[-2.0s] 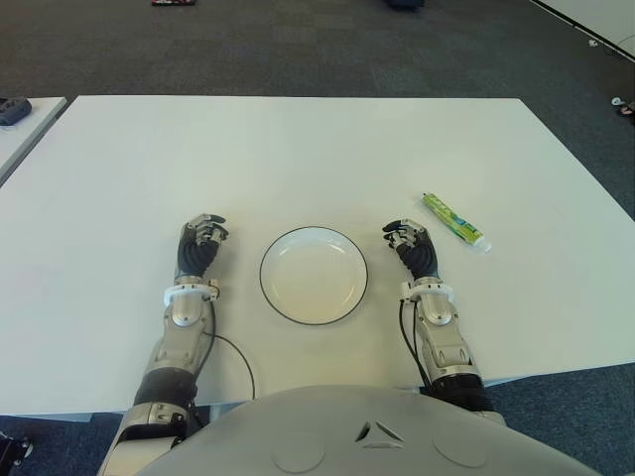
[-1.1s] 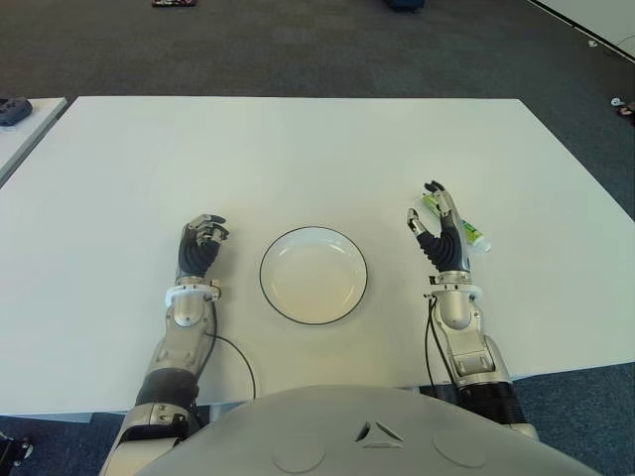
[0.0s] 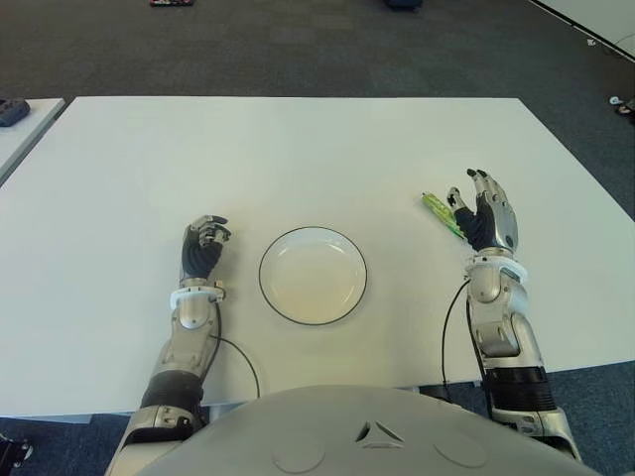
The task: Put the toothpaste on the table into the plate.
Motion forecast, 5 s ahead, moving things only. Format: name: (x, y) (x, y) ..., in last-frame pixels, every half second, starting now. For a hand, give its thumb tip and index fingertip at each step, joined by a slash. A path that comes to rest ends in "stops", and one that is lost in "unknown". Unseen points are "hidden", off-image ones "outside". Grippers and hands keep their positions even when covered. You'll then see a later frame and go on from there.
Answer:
green toothpaste tube: (455, 222) (455, 222) (455, 222) (455, 222) (455, 222) (452, 220) (450, 217) (446, 216) stops
right robot hand: (453, 188)/(475, 172) (460, 188)/(478, 174) (460, 195)/(476, 182) (455, 207)/(469, 195) (450, 214)/(467, 204) (446, 214)/(462, 203) (442, 213)/(457, 201) (436, 213)/(450, 201) (427, 216)/(443, 201) (423, 217)/(438, 201) (422, 217)/(434, 201)

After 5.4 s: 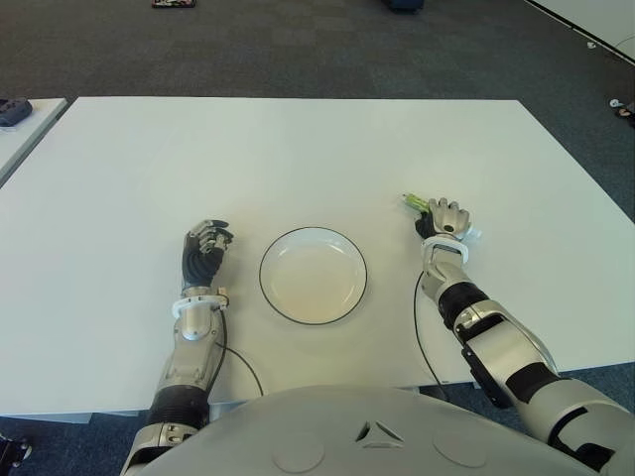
green toothpaste tube: (442, 216) (446, 219) (444, 221) (443, 220) (443, 213) (420, 210) (395, 211) (363, 232) (335, 252) (317, 271) (310, 282)
right robot hand: (421, 216)/(431, 201) (429, 213)/(437, 200) (430, 212)/(438, 200) (431, 211)/(440, 199) (430, 208)/(440, 195) (405, 207)/(412, 190) (379, 211)/(382, 191) (349, 236)/(342, 216) (323, 261)/(309, 241) (310, 283)/(295, 265) (305, 294)/(290, 276)

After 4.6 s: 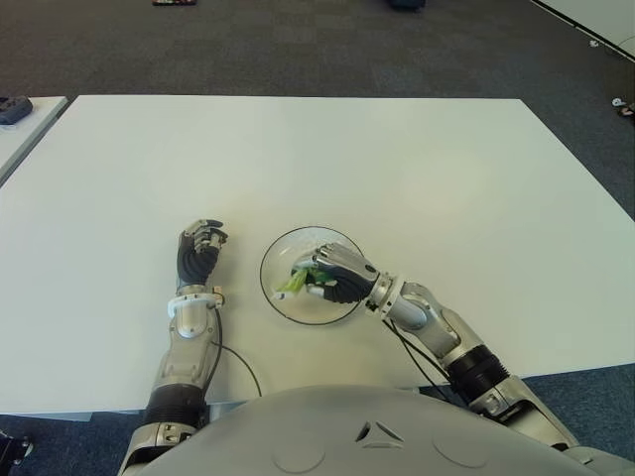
right robot hand: (308, 288)/(293, 270) (305, 296)/(290, 278) (305, 294)/(289, 276) (295, 297)/(279, 253) (294, 284)/(281, 239) (304, 265)/(293, 224) (337, 239)/(333, 203) (363, 217)/(355, 207) (385, 217)/(376, 206) (391, 221)/(380, 216) (390, 226)/(380, 219)

